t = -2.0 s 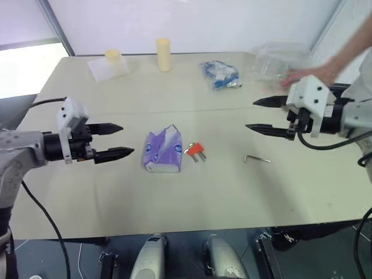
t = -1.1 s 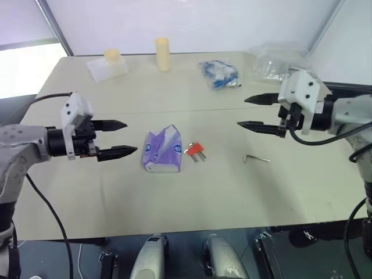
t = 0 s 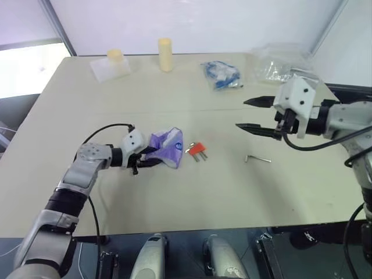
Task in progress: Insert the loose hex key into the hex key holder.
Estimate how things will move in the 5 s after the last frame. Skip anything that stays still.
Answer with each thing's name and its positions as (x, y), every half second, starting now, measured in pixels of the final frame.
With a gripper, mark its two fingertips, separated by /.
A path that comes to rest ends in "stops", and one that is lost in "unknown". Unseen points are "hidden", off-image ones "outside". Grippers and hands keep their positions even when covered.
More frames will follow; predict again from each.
purple tissue pack: (165, 148) (123, 139) (36, 128) (24, 146) (20, 147) (17, 149) stops
red hex key holder: (196, 151) (196, 151) (196, 151) (196, 151) (195, 151) (193, 151) (192, 151) (188, 152) (185, 152) (186, 145) (189, 134)
left gripper: (159, 149)/(163, 160) (117, 142)/(120, 145) (31, 126)/(38, 128) (18, 135)/(43, 137) (44, 104)/(81, 106) (108, 107)/(131, 121) (111, 116)/(133, 131) (112, 116)/(134, 132) (115, 114)/(137, 131) (120, 113)/(140, 128) (125, 111)/(145, 126)
right gripper: (243, 103)/(235, 124) (238, 103)/(230, 124) (226, 104)/(219, 124) (225, 105)/(218, 126) (225, 111)/(219, 131) (217, 119)/(214, 138) (202, 132)/(203, 149) (193, 139)/(195, 156) (188, 141)/(190, 157) (190, 134)/(190, 149) (194, 125)/(193, 137)

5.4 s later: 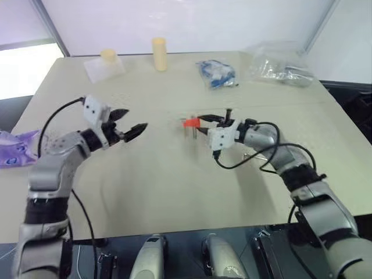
red hex key holder: (191, 125) (178, 106) (174, 107) (174, 109) (175, 108) (174, 107) (173, 106) (173, 106) (176, 105) (171, 102) (168, 111)
left gripper: (130, 110)/(148, 123) (161, 107)/(171, 120) (169, 103)/(177, 115) (172, 102)/(178, 109) (173, 104)/(179, 110) (173, 102)/(182, 113) (171, 98)/(184, 109) (173, 98)/(183, 107) (179, 103)/(184, 105) (175, 101)/(180, 102) (171, 112)/(176, 113)
right gripper: (197, 117)/(196, 127) (185, 97)/(185, 110) (180, 99)/(180, 112) (179, 101)/(180, 114) (181, 100)/(181, 113) (180, 98)/(181, 112) (179, 97)/(180, 112) (180, 96)/(180, 110) (182, 95)/(182, 109) (180, 94)/(178, 118) (214, 106)/(213, 134)

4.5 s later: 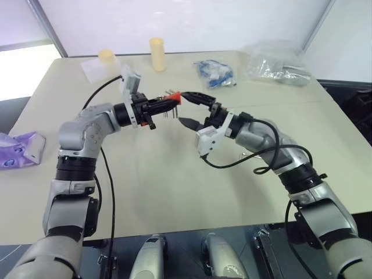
red hex key holder: (171, 102) (168, 111) (169, 119) (167, 119) (166, 118) (166, 117) (167, 115) (169, 108) stops
silver hex key: (252, 157) (252, 157) (252, 157) (252, 157) (250, 155) (246, 152) (210, 55) (182, 78) (175, 84) (174, 85) (173, 87)
left gripper: (175, 101)/(180, 102) (171, 112)/(176, 113) (171, 120)/(176, 121) (170, 120)/(174, 121) (169, 119)/(174, 120) (169, 118)/(174, 119) (170, 116)/(175, 116) (172, 109)/(177, 109) stops
right gripper: (180, 94)/(178, 118) (214, 106)/(213, 134) (246, 125)/(246, 149) (249, 135)/(251, 157) (245, 142)/(246, 155) (238, 146)/(237, 149) (213, 42)/(210, 45) (185, 65)/(181, 69) (177, 70)/(174, 74) (176, 71)/(173, 75) (175, 73)/(172, 77)

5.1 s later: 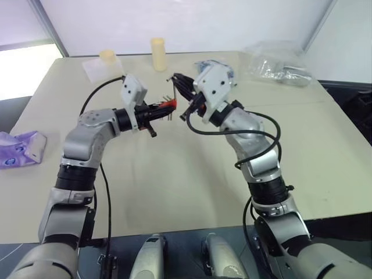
purple tissue pack: (15, 151) (15, 151) (15, 151) (15, 151) (15, 151) (15, 151) (15, 151) (20, 148) (23, 146) (22, 147) (19, 149)
red hex key holder: (167, 106) (167, 106) (168, 106) (169, 106) (169, 105) (170, 104) (169, 102) (188, 119) (219, 145) (217, 155) (217, 156)
silver hex key: (173, 88) (173, 88) (173, 88) (172, 89) (172, 89) (172, 88) (174, 103) (193, 122) (223, 148) (221, 158) (221, 159)
left gripper: (171, 108)/(176, 108) (171, 108)/(176, 108) (171, 108)/(176, 108) (172, 107)/(177, 107) (173, 106)/(177, 106) (173, 106)/(178, 106) (171, 103)/(176, 103) (190, 121)/(195, 121) (222, 145)/(226, 145) (216, 153)/(222, 154) (196, 143)/(208, 145)
right gripper: (175, 73)/(171, 77) (175, 73)/(171, 77) (174, 73)/(171, 77) (173, 74)/(170, 78) (173, 74)/(169, 78) (173, 74)/(169, 78) (196, 89)/(178, 108) (237, 88)/(216, 107) (262, 87)/(239, 107) (262, 88)/(238, 108) (255, 88)/(231, 108)

